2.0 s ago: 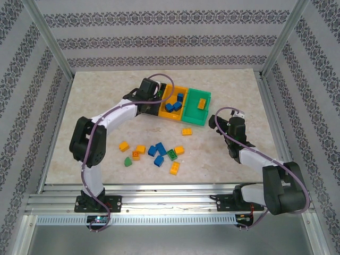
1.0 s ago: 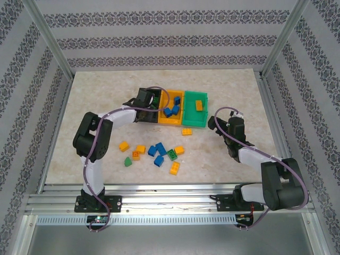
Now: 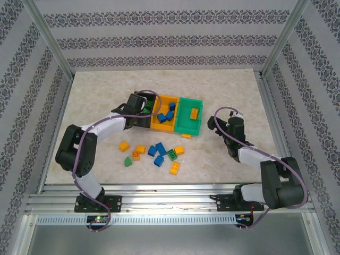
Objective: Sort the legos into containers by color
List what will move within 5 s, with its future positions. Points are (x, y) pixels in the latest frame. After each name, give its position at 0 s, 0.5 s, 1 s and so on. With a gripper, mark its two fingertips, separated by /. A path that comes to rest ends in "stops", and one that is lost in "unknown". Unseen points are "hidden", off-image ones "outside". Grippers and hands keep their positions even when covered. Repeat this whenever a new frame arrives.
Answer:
small yellow brick: (180, 150) (180, 150) (180, 150) hidden hidden hidden (193, 113) (193, 106) (193, 102) stops
robot's left gripper: (134, 115)/(146, 118) (156, 121)/(166, 126) (175, 146)/(182, 154) (177, 150)/(182, 156) (179, 145)/(181, 150) (184, 112)/(193, 118) (178, 130)/(186, 136) (177, 135)/(188, 141) (180, 132)/(192, 138) (180, 133)/(189, 138) (180, 136)/(186, 139)

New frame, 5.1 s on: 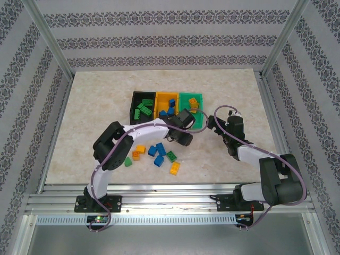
robot's left gripper: (180, 137)/(187, 140) (188, 116)/(196, 120) (184, 111)/(196, 119) (169, 125)/(181, 133) (155, 131)/(168, 137) (145, 139)/(157, 142) (148, 149)/(158, 153) (151, 150)/(157, 153) (155, 140)/(159, 142) (160, 112)/(165, 114) (155, 120)/(165, 123)

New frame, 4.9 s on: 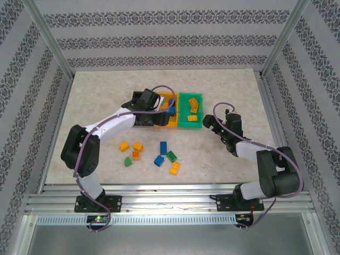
long blue brick: (163, 148) (163, 148) hidden hidden (161, 148) (162, 149) (162, 149) (165, 147) hidden (163, 126) hidden
robot's left gripper: (155, 116)/(166, 119) (157, 138)/(166, 141) (158, 146)/(167, 151) (159, 147)/(168, 151) (156, 142)/(166, 147) (162, 143)/(174, 151) (156, 140)/(169, 147) (154, 146)/(164, 152) (159, 148)/(163, 151) (156, 131)/(160, 133) (162, 101)/(167, 103)

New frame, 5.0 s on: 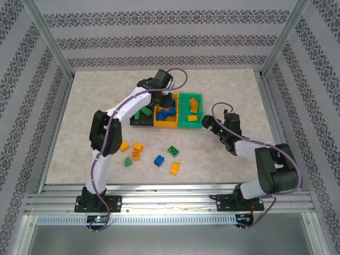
small blue brick: (159, 161) (159, 161) (159, 161) (159, 161) hidden hidden hidden hidden hidden hidden (165, 101)
robot's left gripper: (162, 102)/(167, 103) (155, 111)/(167, 115) (157, 137)/(167, 143) (158, 149)/(166, 155) (157, 157)/(165, 164) (159, 156)/(164, 161) (164, 149)/(168, 152) (166, 113)/(171, 115) (157, 97)/(171, 103) (133, 112)/(148, 116) (120, 123)/(134, 124)
robot's right gripper: (205, 118)/(219, 126) (205, 119)/(218, 126) (203, 119)/(217, 126) (202, 119)/(216, 126) (203, 119)/(216, 126) (202, 119)/(215, 125) (202, 119)/(215, 125) (202, 119)/(215, 125) (202, 119)/(216, 125) (196, 121)/(210, 125) (171, 148)/(185, 144)

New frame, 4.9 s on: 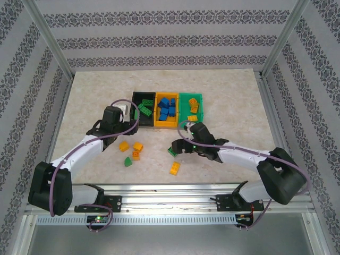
green six-stud brick: (173, 151) hidden hidden hidden (142, 116) stops
robot's left gripper: (120, 122)/(135, 123) (116, 126)/(130, 127) (112, 126)/(128, 126) (110, 125)/(127, 125) (109, 126)/(127, 125) (109, 126)/(127, 125) (118, 131)/(133, 130) (121, 150)/(135, 148) (120, 167)/(131, 165) (125, 165)/(132, 164) (127, 151)/(133, 150)
robot's right gripper: (174, 145)/(188, 143) (168, 156)/(178, 151) (164, 149)/(168, 147) (141, 114)/(146, 112) (141, 108)/(151, 107) (151, 117)/(161, 115) (171, 121)/(181, 120) (181, 120)/(192, 119) stops

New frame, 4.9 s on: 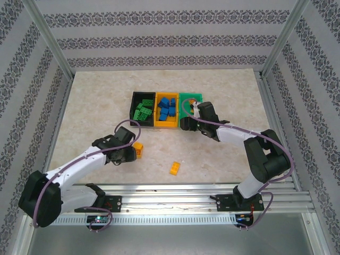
long yellow brick: (175, 168) (175, 168) (175, 168) (175, 168) (175, 168) (175, 168) (175, 168) (175, 168) (172, 168) (173, 164) (174, 160)
robot's left gripper: (127, 156)/(133, 156) (135, 127)/(141, 127) (139, 111)/(146, 112) (140, 109)/(151, 110) (137, 117)/(148, 118) (132, 122)/(142, 122) (131, 126)/(141, 126) stops
robot's right gripper: (182, 122)/(192, 121) (182, 122)/(192, 121) (182, 122)/(192, 121) (182, 122)/(192, 121) (181, 122)/(191, 121) (178, 133)/(188, 132) (178, 147)/(189, 145) (174, 166)/(185, 164) (165, 167)/(176, 165) (164, 168)/(170, 166) (172, 148)/(177, 148)

